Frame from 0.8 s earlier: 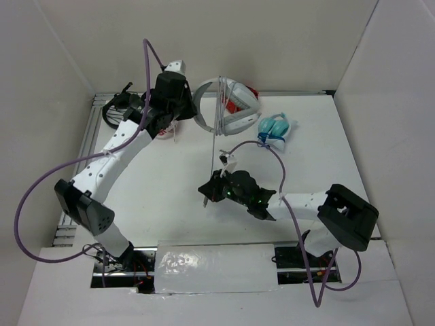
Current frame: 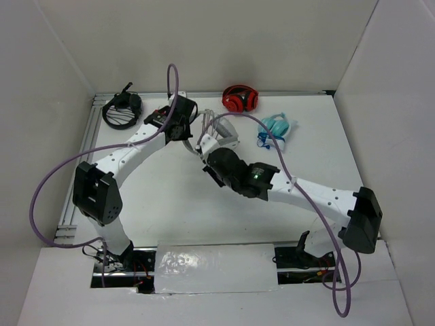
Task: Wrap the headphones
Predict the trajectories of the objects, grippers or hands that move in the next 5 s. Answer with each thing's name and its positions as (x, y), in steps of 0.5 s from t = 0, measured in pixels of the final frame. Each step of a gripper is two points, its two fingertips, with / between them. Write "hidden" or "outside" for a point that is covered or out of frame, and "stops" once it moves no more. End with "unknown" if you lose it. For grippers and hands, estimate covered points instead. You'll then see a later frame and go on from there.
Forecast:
grey-white headphones with cable: (212, 132) (216, 162) (229, 175) (235, 181) (233, 181) (229, 180) (232, 175) (265, 139) (313, 138) (320, 145) (320, 147)
robot's left gripper: (183, 135)/(183, 135) (192, 160)/(192, 160) (207, 170)/(207, 170) (210, 172)/(210, 172) (208, 173)/(208, 173) (206, 170)/(206, 170) (206, 165)/(209, 167) (204, 137)/(225, 145) (180, 155)/(200, 159) (179, 163)/(198, 165) (176, 160)/(196, 163)
robot's right gripper: (216, 169)/(216, 169) (224, 155)/(224, 155) (236, 160)/(239, 157) (243, 159)/(248, 154) (241, 162)/(248, 155) (235, 167)/(242, 158) (239, 158)/(241, 155) (278, 134)/(281, 134) (342, 139)/(344, 141) (338, 152)/(345, 157) (330, 137)/(349, 150)

